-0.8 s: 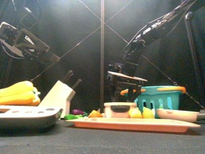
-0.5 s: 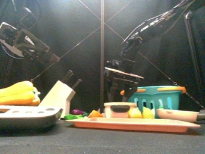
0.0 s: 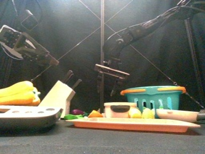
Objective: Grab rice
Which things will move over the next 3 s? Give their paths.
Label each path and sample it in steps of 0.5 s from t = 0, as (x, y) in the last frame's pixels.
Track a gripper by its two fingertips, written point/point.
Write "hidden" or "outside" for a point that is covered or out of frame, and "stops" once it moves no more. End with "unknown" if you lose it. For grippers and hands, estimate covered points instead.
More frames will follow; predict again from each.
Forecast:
teal basket with orange handles: (154, 101) (155, 101) (157, 100) (160, 99) (160, 99) (161, 100) (161, 101)
left gripper: (59, 62)/(57, 65) (57, 61)/(55, 64) (56, 61)/(54, 64) stops
right gripper: (99, 93)/(111, 96) (99, 102)/(115, 104) (99, 110)/(117, 110) (101, 113)/(117, 113) (103, 113)/(116, 113) (104, 111)/(116, 111) (104, 108)/(116, 108)

